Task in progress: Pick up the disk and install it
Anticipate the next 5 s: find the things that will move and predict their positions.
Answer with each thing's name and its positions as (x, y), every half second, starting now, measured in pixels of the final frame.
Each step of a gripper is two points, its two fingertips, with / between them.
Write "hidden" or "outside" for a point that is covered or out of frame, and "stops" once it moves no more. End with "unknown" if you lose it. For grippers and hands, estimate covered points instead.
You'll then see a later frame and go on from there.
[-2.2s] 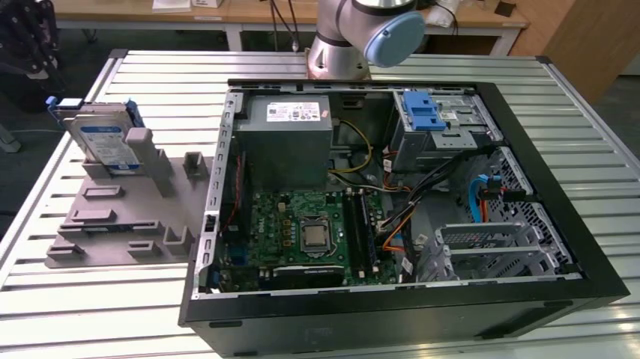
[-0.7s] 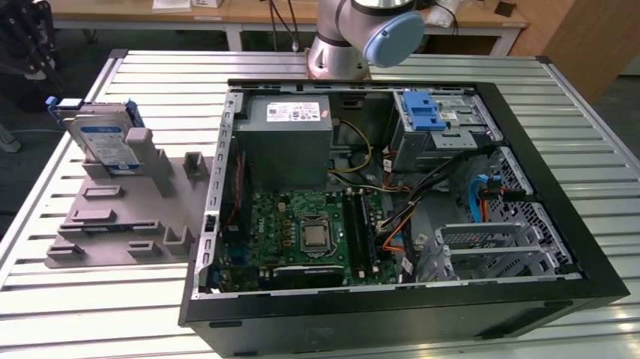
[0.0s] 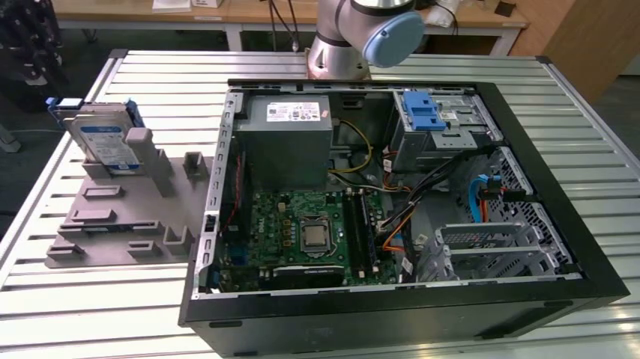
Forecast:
black robot gripper: (52, 100)/(64, 82) (53, 106)/(68, 87) (53, 108)/(70, 89) (54, 108)/(71, 90) (54, 109)/(71, 90) (56, 111)/(74, 92) (59, 113)/(77, 94) (61, 115)/(79, 96) (63, 118)/(81, 99) (66, 120)/(84, 101) (68, 123)/(86, 104)

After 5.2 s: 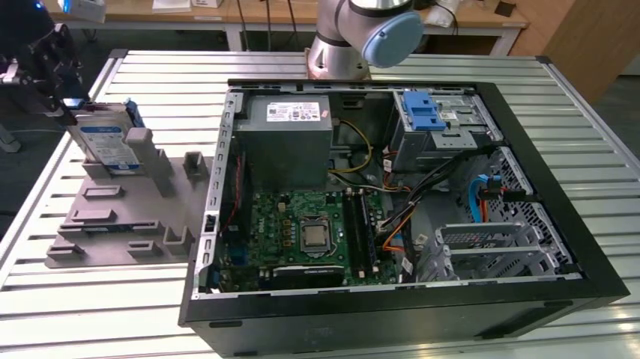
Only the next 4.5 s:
black robot gripper: (69, 125)/(87, 105) (70, 126)/(88, 106) (72, 127)/(89, 107) (73, 128)/(90, 108) (75, 130)/(91, 109) (76, 131)/(92, 111) stops

